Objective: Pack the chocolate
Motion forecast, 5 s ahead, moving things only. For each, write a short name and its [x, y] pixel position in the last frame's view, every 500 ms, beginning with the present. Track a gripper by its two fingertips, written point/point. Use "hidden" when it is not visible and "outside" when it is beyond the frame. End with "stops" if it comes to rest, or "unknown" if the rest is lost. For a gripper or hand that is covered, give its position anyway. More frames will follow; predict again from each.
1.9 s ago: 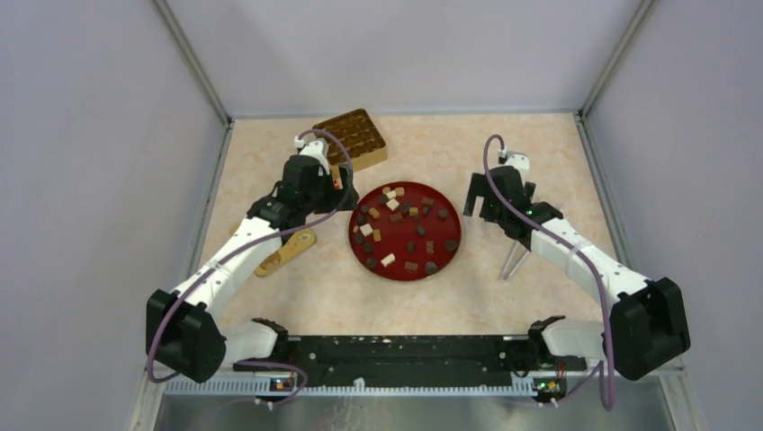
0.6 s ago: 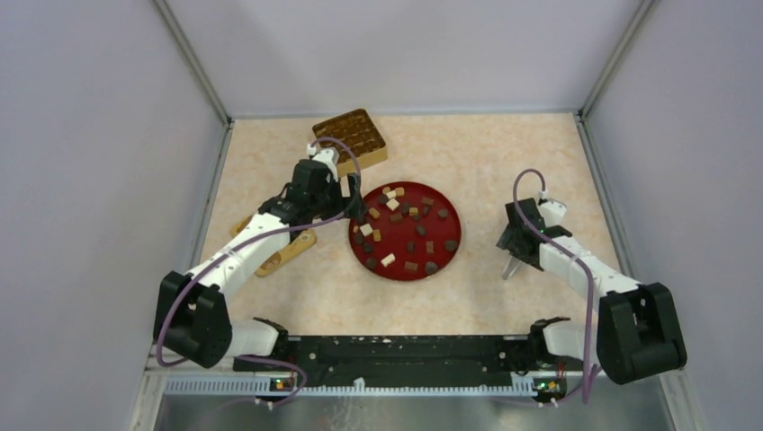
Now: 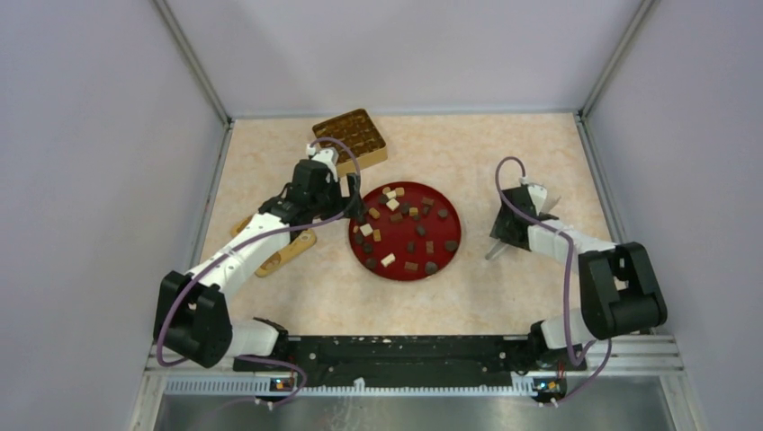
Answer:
metal tongs: [523, 227] [497, 216] [496, 214] [495, 213] [492, 210] [478, 200] stops
robot's right gripper: [500, 233]/[518, 240] [482, 229]/[503, 230] [479, 220]/[504, 226] [479, 216]/[502, 224] [483, 215]/[499, 219] [470, 207]/[485, 207] [467, 205]/[490, 206] [466, 201]/[484, 202] stops

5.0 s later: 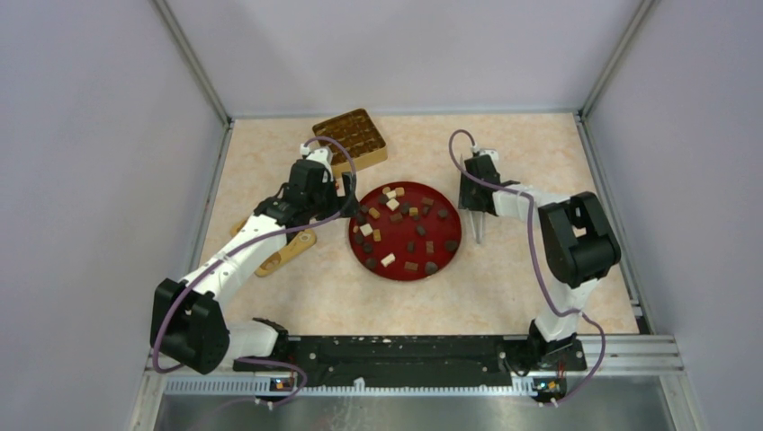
metal tongs: [473, 201] [479, 204] [484, 197] [486, 201] [486, 205] [485, 206] [485, 206] [485, 206] [480, 208] [462, 216] [456, 231]
robot's left gripper: [327, 208]/[358, 206] [327, 208]/[358, 206] [321, 208]/[354, 205] [320, 208]/[353, 205] [319, 208]/[352, 206] [318, 208]/[351, 206] [318, 208]/[351, 206] [319, 208]/[352, 206] [319, 208]/[351, 206] [316, 207]/[349, 205] [301, 194]/[336, 192]
robot's right gripper: [465, 203]/[482, 204] [475, 207]/[477, 207] [482, 193]/[485, 193] [490, 201]/[492, 201] [480, 203]/[490, 203] [476, 207]/[491, 209] [475, 208]/[491, 211] [476, 210]/[490, 212] [484, 208]/[486, 208] [456, 218]/[461, 217] [452, 240]/[461, 237]

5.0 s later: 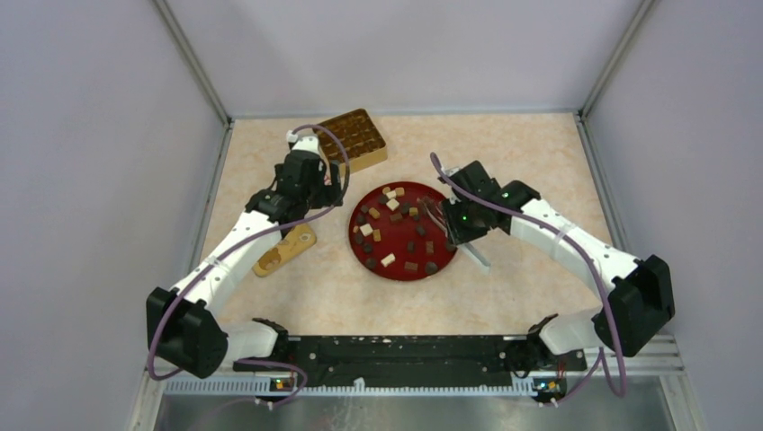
metal tongs: [455, 232] [453, 238] [450, 240] [445, 217] [426, 196] [404, 177] [381, 158] [380, 158] [379, 158] [383, 155] [402, 155]
dark oval chocolate: [421, 231] [421, 231] [422, 226] [417, 196] [401, 174] [381, 156] [362, 138] stops
robot's left gripper: [301, 194]/[336, 192] [300, 195]/[335, 193] [300, 195]/[335, 193] [297, 194]/[332, 191] [275, 199]/[309, 188] [277, 204]/[310, 193] [283, 205]/[315, 195] stops
robot's right gripper: [451, 241]/[460, 237] [448, 246]/[459, 242] [444, 246]/[455, 241] [446, 229]/[453, 226] [407, 171]/[413, 169] [381, 151]/[387, 149] [379, 161]/[385, 159] [377, 162]/[383, 161] [376, 163]/[384, 160] [378, 161]/[385, 159] [404, 158]/[410, 156]

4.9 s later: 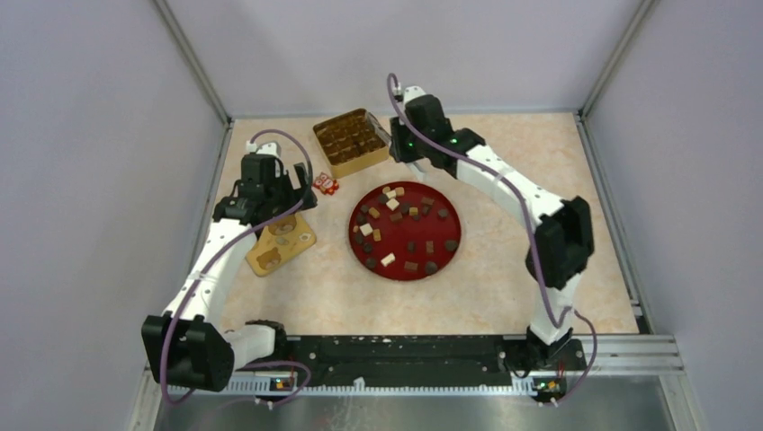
metal tongs: [396, 146] [429, 190] [452, 221] [449, 224] [448, 230] [448, 233] [444, 222] [407, 176] [375, 155] [368, 163] [368, 168]
dark square chocolate: [424, 211] [424, 211] [424, 211] [424, 211] [425, 211] [427, 207] [420, 194] [379, 146] [348, 126] [343, 137] [343, 143]
robot's right gripper: [393, 151]/[399, 149] [438, 213]/[444, 212] [447, 224]/[456, 221] [446, 230]/[455, 228] [445, 237]/[456, 233] [446, 238]/[454, 235] [444, 231]/[452, 228] [406, 173]/[414, 170] [370, 157]/[376, 154] [364, 170]/[370, 167] [363, 171]/[369, 168]

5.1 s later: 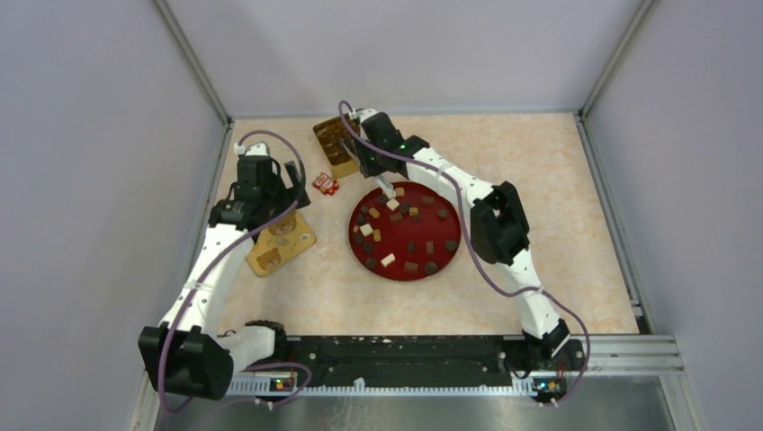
metal tongs: [368, 168] [368, 168] [389, 162] [442, 215] [449, 220] [449, 221] [448, 221] [448, 222] [447, 220] [434, 201] [397, 160]
brown rectangular chocolate: [427, 201] [427, 201] [427, 201] [427, 201] [427, 201] [427, 201] [427, 200] [427, 199] [426, 196] [411, 175] [369, 127]
robot's left gripper: [272, 208]/[305, 196] [272, 208]/[305, 196] [273, 207]/[306, 195] [285, 203]/[317, 193] [288, 203]/[320, 194] [288, 203]/[319, 194] [287, 203]/[319, 194] [287, 204]/[318, 195] [286, 204]/[318, 194] stops
robot's right gripper: [362, 171]/[370, 168] [364, 170]/[368, 168] [385, 160]/[389, 158] [442, 222]/[447, 220] [448, 226]/[457, 224] [446, 224]/[459, 220] [443, 224]/[454, 220] [443, 223]/[454, 219] [445, 225]/[452, 222] [438, 210]/[445, 207] [395, 167]/[403, 164]

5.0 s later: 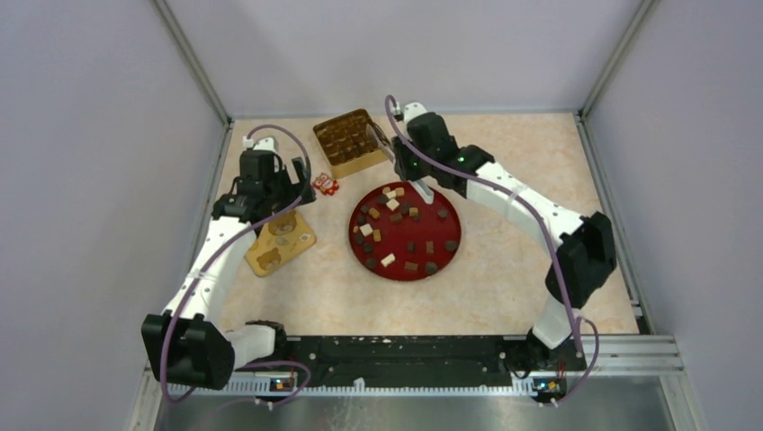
metal tongs: [399, 161] [365, 156] [357, 167] [354, 168] [354, 168] [363, 165] [404, 167] [452, 217] [458, 225] [462, 232] [460, 234]
brown rectangular chocolate: [371, 127] [337, 128] [330, 143] [330, 144] stops
robot's right gripper: [398, 168]/[405, 165] [361, 161]/[368, 158] [355, 173]/[362, 170] [353, 174]/[359, 172] [352, 174]/[360, 171] [355, 172]/[358, 170] [407, 169]/[411, 168] [453, 222]/[458, 221] [457, 232]/[470, 229] stops

